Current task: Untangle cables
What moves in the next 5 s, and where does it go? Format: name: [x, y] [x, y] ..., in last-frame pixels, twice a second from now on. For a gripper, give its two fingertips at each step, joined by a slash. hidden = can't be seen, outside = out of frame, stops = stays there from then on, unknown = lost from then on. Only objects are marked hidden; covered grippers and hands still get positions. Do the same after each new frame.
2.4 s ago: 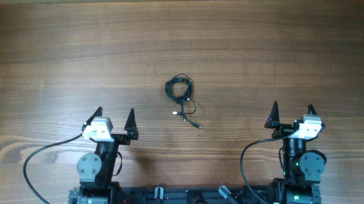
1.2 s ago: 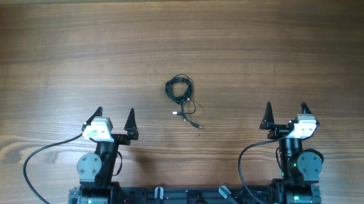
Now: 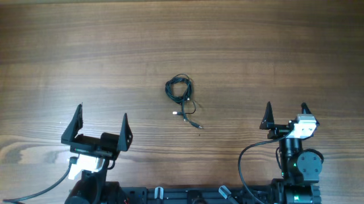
tangled black cable bundle: [181, 95] [181, 95] [181, 95] [181, 95] [181, 95] [180, 97] [175, 104] [169, 112] [166, 116] [165, 112] [163, 94]
robot's left gripper: [81, 104]/[123, 112] [100, 61]/[139, 81] [159, 64]/[183, 76] [182, 87]/[203, 97] [159, 85]/[185, 84] [165, 92]/[173, 90] [167, 93]/[167, 93] [157, 102]/[157, 102] [140, 113]/[157, 100] [150, 125]/[150, 125] [144, 90]/[145, 90]

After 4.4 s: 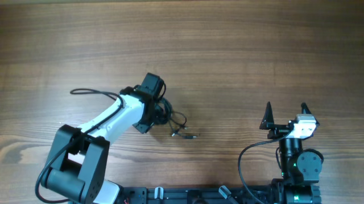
tangled black cable bundle: [166, 116] [162, 94] [169, 92] [173, 90] [167, 91] [161, 92] [161, 91] [166, 91] [179, 88] [181, 84] [168, 80]
robot's left gripper: [147, 126]/[154, 119] [146, 94]/[147, 94] [157, 73]/[157, 73] [160, 84]/[160, 84] [150, 93]/[151, 93] [147, 103]/[147, 103] [143, 103]/[143, 103] [147, 105]/[147, 104] [183, 95]/[183, 95] [166, 87]/[167, 87] [158, 85]/[158, 85]
robot's right gripper: [269, 103]/[302, 104] [269, 103]/[302, 104] [253, 109]/[285, 100] [246, 106]/[267, 88] [224, 83]/[222, 77] [174, 101]/[179, 86] [161, 119]/[168, 110] [180, 113]/[181, 112] [182, 110]/[183, 109] [176, 112]/[198, 97] [163, 108]/[179, 89]

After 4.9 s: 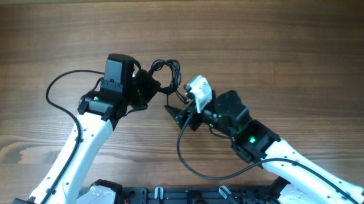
tangled black cable bundle: [168, 80] [168, 81] [171, 83] [190, 82] [202, 91] [208, 99] [205, 96] [197, 88] [198, 88] [206, 95] [207, 95]
robot's left gripper: [158, 85]/[158, 85] [166, 89]/[166, 88] [158, 84]/[158, 84] [181, 82]/[181, 82] [194, 92]/[195, 92] [203, 93]/[203, 94] [197, 89]/[197, 89] [181, 78]/[182, 78] [186, 81]/[186, 81] [201, 90]/[202, 90] [202, 94]/[202, 94]
robot's right gripper: [166, 107]/[183, 88] [174, 98]/[182, 93] [180, 104]/[180, 104] [195, 91]/[195, 91] [195, 88]/[195, 88] [201, 89]/[201, 89] [198, 88]/[215, 90] [203, 104]/[224, 94] [199, 102]/[199, 102] [205, 99]/[206, 99] [197, 92]/[214, 90]

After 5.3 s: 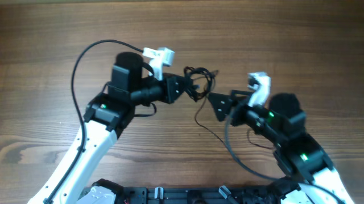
tangled black cable bundle: [201, 90] [195, 81] [196, 78] [195, 84] [195, 83] [195, 81] [193, 81] [206, 90] [206, 89] [204, 87] [202, 86]
robot's left gripper: [192, 82]/[192, 82] [180, 71]/[180, 71] [179, 70]/[179, 69] [180, 74]/[181, 74] [181, 74]/[181, 74] [180, 72]/[180, 72] [180, 72]/[180, 72] [195, 82]/[196, 82] [198, 80]/[199, 80] [195, 77]/[195, 76] [196, 76]/[196, 76]
robot's right gripper: [209, 95]/[231, 92] [215, 86]/[232, 98] [189, 86]/[199, 98] [224, 84]/[237, 93] [225, 98]/[226, 85] [212, 110]/[210, 96] [209, 104]/[209, 104] [210, 94]/[210, 94] [210, 81]/[210, 81] [203, 89]/[204, 88] [205, 91]/[205, 91]

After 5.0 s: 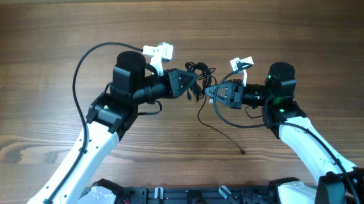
tangled black cable bundle: [202, 86] [205, 87] [207, 88] [207, 89] [207, 90] [205, 89] [202, 87] [212, 97] [220, 102] [217, 85] [212, 93]
robot's left gripper: [196, 76]/[196, 76] [212, 88]/[212, 88] [178, 67]/[179, 67] [182, 77]/[182, 77] [195, 84]/[195, 84] [197, 81]/[197, 81] [191, 73]/[191, 73] [200, 88]/[200, 88] [211, 91]/[214, 95] [185, 86]/[205, 82] [188, 81]/[209, 89]
robot's right gripper: [205, 91]/[205, 91] [205, 95]/[205, 95] [215, 89]/[217, 86] [208, 72]/[219, 67] [212, 63]/[229, 63] [218, 75]/[237, 81] [231, 82]/[247, 90] [242, 93]/[242, 74] [215, 91]/[215, 90] [223, 75]/[223, 75] [219, 86]/[219, 86]

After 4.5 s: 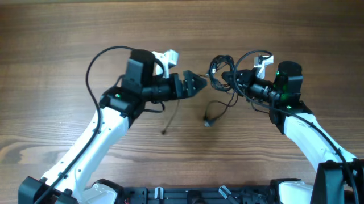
tangled black cable bundle: [217, 85] [212, 93] [206, 101] [194, 96] [194, 94] [190, 92] [195, 95] [195, 97] [192, 97] [194, 96] [197, 93]
robot's left gripper: [185, 86]/[205, 82] [188, 81]/[209, 89] [207, 94]/[210, 96] [183, 77]/[183, 77] [187, 80]/[187, 80] [180, 76]/[180, 76] [188, 80]/[188, 80] [188, 86]/[188, 86] [183, 83]/[183, 82] [188, 86]/[188, 86] [194, 84]/[194, 83]
robot's right gripper: [223, 75]/[223, 75] [219, 86]/[219, 86] [212, 98]/[213, 95] [212, 88]/[224, 88] [214, 88]/[227, 90] [214, 93]/[227, 96] [214, 87]/[232, 92] [211, 84]/[228, 90] [207, 93]/[223, 97] [208, 92]/[224, 97] [224, 94]/[245, 103]

